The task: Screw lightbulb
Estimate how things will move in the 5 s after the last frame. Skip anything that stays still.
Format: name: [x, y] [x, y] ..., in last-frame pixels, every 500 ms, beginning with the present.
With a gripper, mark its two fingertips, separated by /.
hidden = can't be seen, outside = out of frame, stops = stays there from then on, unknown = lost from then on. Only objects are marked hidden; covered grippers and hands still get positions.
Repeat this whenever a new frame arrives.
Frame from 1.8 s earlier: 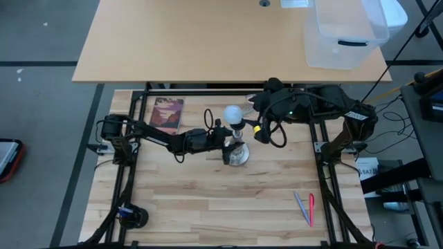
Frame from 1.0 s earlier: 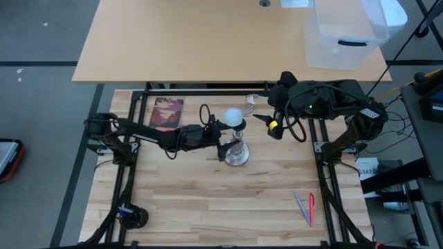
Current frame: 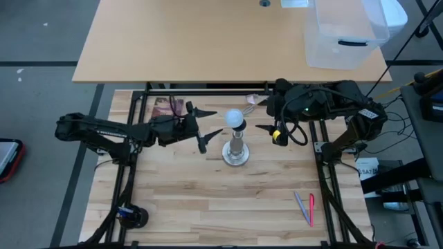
robot's left gripper: [217, 113]/[222, 129] [214, 120]/[216, 127] [216, 126]/[216, 127] [223, 122]/[223, 122] [222, 120]/[222, 120] [222, 119]/[222, 119] [222, 123]/[222, 124] [223, 122]/[223, 122] [224, 120]/[224, 121] [224, 123]/[224, 123] [224, 124]/[224, 124]
robot's right gripper: [256, 125]/[258, 105] [251, 124]/[252, 112] [251, 118]/[251, 118] [254, 111]/[254, 111] [300, 82]/[300, 82] [281, 107]/[281, 107] [256, 114]/[256, 114] [251, 109]/[251, 109] [246, 108]/[246, 108] stops

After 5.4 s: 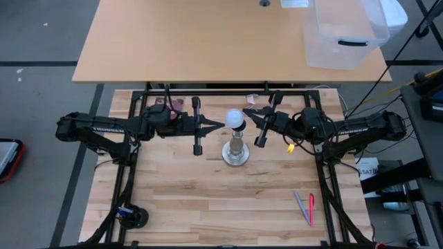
robot's left gripper: [224, 125]/[224, 125] [227, 124]/[227, 124] [227, 120]/[227, 120] [227, 116]/[227, 116] [228, 114]/[228, 115] [226, 113]/[226, 113] [222, 127]/[222, 127] [229, 125]/[229, 126] [228, 120]/[228, 121] [233, 119]/[233, 119] [233, 118]/[233, 118]

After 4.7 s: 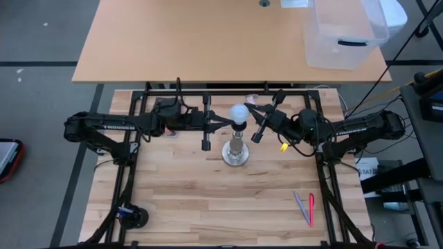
robot's left gripper: [233, 119]/[233, 119] [233, 118]/[233, 118] [233, 116]/[233, 116] [233, 113]/[233, 114] [233, 113]/[233, 113] [232, 114]/[232, 114] [229, 114]/[229, 115] [224, 120]/[224, 120] [225, 120]/[225, 120] [225, 114]/[225, 115] [227, 110]/[227, 110]
robot's right gripper: [243, 107]/[243, 107] [244, 111]/[244, 111] [245, 114]/[245, 114] [245, 117]/[245, 117] [245, 118]/[245, 118] [248, 112]/[248, 112] [248, 106]/[248, 106] [246, 103]/[246, 103] [245, 105]/[245, 105] [244, 110]/[244, 110] [244, 112]/[244, 112]

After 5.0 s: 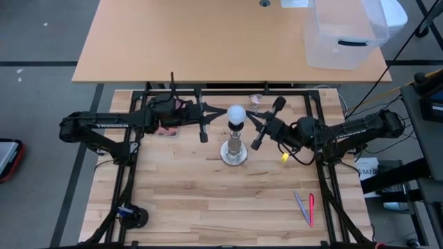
robot's left gripper: [227, 110]/[227, 110] [227, 103]/[227, 103] [222, 106]/[222, 106] [228, 118]/[228, 118] [229, 114]/[229, 114] [228, 113]/[228, 114] [228, 111]/[228, 111] [226, 109]/[226, 109] [224, 118]/[224, 118] [226, 122]/[226, 122] [226, 119]/[226, 119]
robot's right gripper: [244, 112]/[244, 112] [244, 114]/[244, 114] [248, 107]/[248, 107] [246, 103]/[246, 103] [245, 106]/[245, 106] [243, 110]/[243, 110] [242, 118]/[242, 118] [244, 121]/[244, 121] [247, 109]/[247, 109] [239, 104]/[239, 104] [237, 107]/[237, 107]

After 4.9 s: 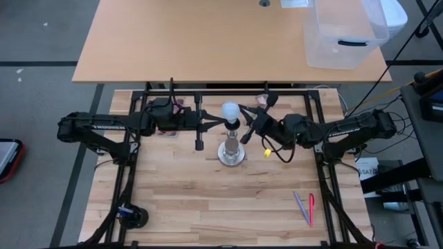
robot's left gripper: [226, 119]/[226, 120] [225, 119]/[225, 119] [224, 112]/[224, 112] [223, 116]/[223, 117] [223, 117]/[223, 117] [222, 114]/[222, 114] [224, 107]/[224, 108] [222, 119]/[222, 119] [223, 118]/[223, 118] [226, 114]/[226, 114] [226, 107]/[226, 107]
robot's right gripper: [237, 106]/[237, 106] [239, 112]/[239, 112] [240, 121]/[240, 121] [243, 108]/[243, 108] [239, 105]/[239, 105] [238, 113]/[238, 113] [241, 117]/[241, 117] [243, 108]/[243, 108] [240, 107]/[240, 107] [242, 111]/[242, 111] [240, 118]/[240, 118]

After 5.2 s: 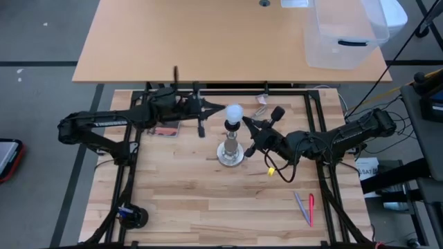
robot's left gripper: [224, 106]/[224, 106] [224, 122]/[224, 122] [226, 116]/[226, 117] [225, 115]/[225, 115] [224, 108]/[224, 108] [220, 115]/[220, 116] [227, 120]/[227, 120] [227, 117]/[227, 117] [226, 110]/[226, 110] [223, 108]/[223, 108] [221, 117]/[221, 117]
robot's right gripper: [243, 116]/[243, 116] [241, 107]/[241, 107] [239, 107]/[239, 107] [238, 114]/[238, 114] [240, 117]/[240, 117] [242, 111]/[242, 111] [239, 107]/[239, 107] [240, 112]/[240, 112] [238, 120]/[238, 120] [241, 119]/[241, 119] [240, 105]/[240, 105]

